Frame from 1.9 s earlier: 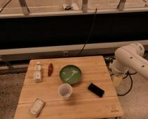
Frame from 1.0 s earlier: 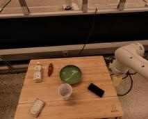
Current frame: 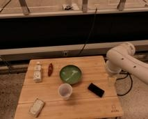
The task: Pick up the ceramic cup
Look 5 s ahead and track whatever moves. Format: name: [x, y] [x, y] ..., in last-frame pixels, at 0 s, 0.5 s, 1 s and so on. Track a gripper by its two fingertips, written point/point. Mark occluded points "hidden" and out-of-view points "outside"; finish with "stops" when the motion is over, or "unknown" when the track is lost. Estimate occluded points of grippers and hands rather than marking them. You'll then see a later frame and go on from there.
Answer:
robot's right gripper: [110, 85]/[104, 69] [104, 85]/[97, 69] [100, 85]/[91, 69] [97, 85]/[86, 71] [95, 86]/[82, 73] [92, 87]/[78, 75] [87, 90]/[73, 79] [84, 94]/[68, 85] [83, 97]/[67, 89] [82, 98]/[67, 90] [83, 99]/[67, 92]

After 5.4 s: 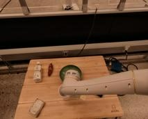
translucent plastic cup: [65, 92] [66, 92] [66, 91] [70, 90] [73, 90] [74, 90] [75, 90] [77, 90] [80, 90] [81, 90] [83, 90]
robot's right gripper: [83, 100]/[68, 92] [83, 99]/[69, 92] [84, 98]/[69, 92] [82, 97]/[73, 93] [81, 95]/[74, 92] [80, 92]/[79, 92] [81, 91]/[80, 91] [83, 91]/[82, 90] [85, 91]/[84, 91] [88, 92]/[87, 91] [90, 92]/[87, 91]

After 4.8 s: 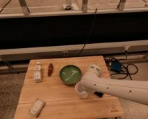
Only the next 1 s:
translucent plastic cup: [82, 90] [83, 90] [85, 90]
robot's right gripper: [89, 92]/[86, 91] [91, 92]/[87, 91] [92, 92]/[90, 91]

